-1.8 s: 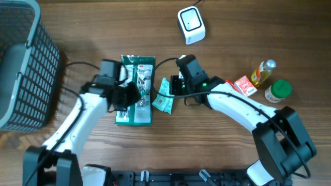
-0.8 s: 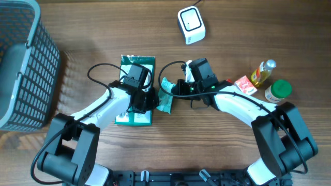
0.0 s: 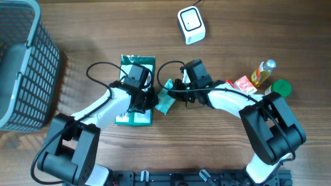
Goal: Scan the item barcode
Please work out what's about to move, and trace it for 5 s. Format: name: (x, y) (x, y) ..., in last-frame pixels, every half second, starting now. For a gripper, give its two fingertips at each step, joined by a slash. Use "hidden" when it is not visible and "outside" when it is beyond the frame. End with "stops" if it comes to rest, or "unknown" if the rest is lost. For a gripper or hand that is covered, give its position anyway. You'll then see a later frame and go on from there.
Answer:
small mint-green packet: (167, 97) (166, 97) (168, 97) (174, 100) stops
robot's left gripper: (154, 103)/(155, 103) (152, 96)/(152, 96) (158, 102)/(158, 102) (158, 100)/(158, 100) (159, 105)/(160, 105) (161, 112)/(161, 112) (155, 98)/(155, 98) (159, 99)/(159, 99) (159, 100)/(159, 100) (162, 95)/(163, 95) (163, 99)/(163, 99)
robot's right gripper: (169, 93)/(170, 94) (169, 93)/(170, 93) (169, 93)/(171, 94) (184, 86)/(188, 88) (181, 87)/(186, 88) (179, 90)/(184, 92) (184, 90)/(192, 93) (190, 91)/(201, 94) (185, 94)/(196, 97) (185, 94)/(196, 97) (180, 93)/(188, 96)

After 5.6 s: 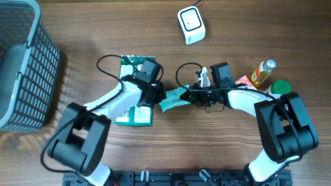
small mint-green packet: (175, 98) (174, 98) (174, 96) (185, 59) (191, 33) (192, 21) (193, 17) (194, 41) (196, 65) (207, 99) (208, 100)
robot's left gripper: (161, 98)/(161, 98) (118, 76)/(122, 74) (99, 83)/(120, 71) stops
robot's right gripper: (181, 98)/(183, 99) (182, 98)/(183, 98) (183, 94)/(183, 94) (205, 46)/(206, 46) (196, 20)/(197, 19) (196, 11)/(197, 10) (194, 21)/(195, 20) (188, 27)/(189, 26) (204, 48)/(205, 47) (211, 91)/(213, 89) (203, 75)/(205, 75)

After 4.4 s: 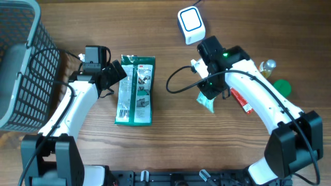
small mint-green packet: (206, 99) (208, 100) (211, 102) (220, 103) (228, 103) stops
green 3M package: (135, 90) (135, 90) (135, 90) (135, 90) (135, 90) (135, 90) (135, 90) (136, 90) (141, 92) (148, 94) (152, 95)
robot's left gripper: (99, 83)/(120, 71) (99, 83)/(120, 71) (99, 83)/(120, 71) (99, 83)/(120, 71) (99, 83)/(120, 71) (99, 83)/(120, 71) (100, 79)/(119, 68) (117, 86)/(117, 86) (134, 93)/(135, 93) (137, 95)/(138, 95) (137, 95)/(137, 95)
robot's right gripper: (210, 91)/(211, 90) (204, 77)/(214, 73) (198, 92)/(199, 93) (202, 101)/(207, 102) (221, 105)/(226, 105) (172, 89)/(184, 91) (171, 95)/(184, 97) (171, 95)/(185, 97) (168, 99)/(182, 101) (151, 97)/(160, 99) (153, 99)/(159, 102)

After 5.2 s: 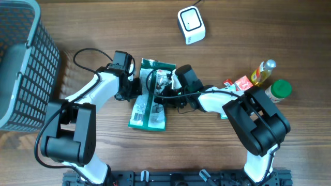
green 3M package: (152, 95) (152, 95) (152, 95) (153, 95) (159, 93) (175, 66) (172, 31) (170, 24) (169, 16) (171, 12) (180, 14)
robot's left gripper: (137, 95)/(138, 95) (136, 94)/(139, 93) (136, 93)/(136, 93) (93, 89)/(107, 84) (87, 91)/(109, 83) stops
robot's right gripper: (156, 101)/(157, 102) (154, 100)/(157, 101) (155, 101)/(155, 101) (156, 102)/(156, 102) (161, 98)/(161, 98) (194, 69)/(194, 69) (185, 30)/(185, 30) (177, 3)/(177, 2) (179, 7)/(179, 7) (173, 24)/(173, 24) (173, 19)/(173, 19)

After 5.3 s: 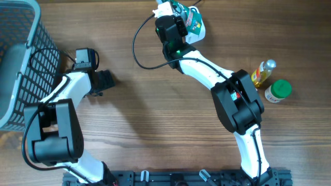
green 3M package: (186, 15) (186, 23) (187, 63) (187, 94) (186, 104) stops
robot's right gripper: (172, 17)/(172, 17) (172, 15)/(172, 15) (183, 37)/(184, 37) (193, 102)/(199, 98) (184, 96)/(206, 88) (169, 69)/(191, 63) (161, 62)/(184, 55) (206, 35)/(241, 28) (279, 90)/(317, 86) (248, 91)/(278, 88) (237, 95)/(263, 94)

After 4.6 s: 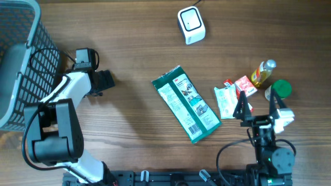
robot's left gripper: (86, 90)/(108, 83) (86, 90)/(108, 83) (86, 90)/(108, 83) (66, 69)/(93, 58) (32, 85)/(66, 72) (57, 101)/(87, 92) (68, 91)/(99, 91) (86, 100)/(111, 97) stops
robot's right gripper: (243, 91)/(271, 89) (237, 95)/(263, 94) stops

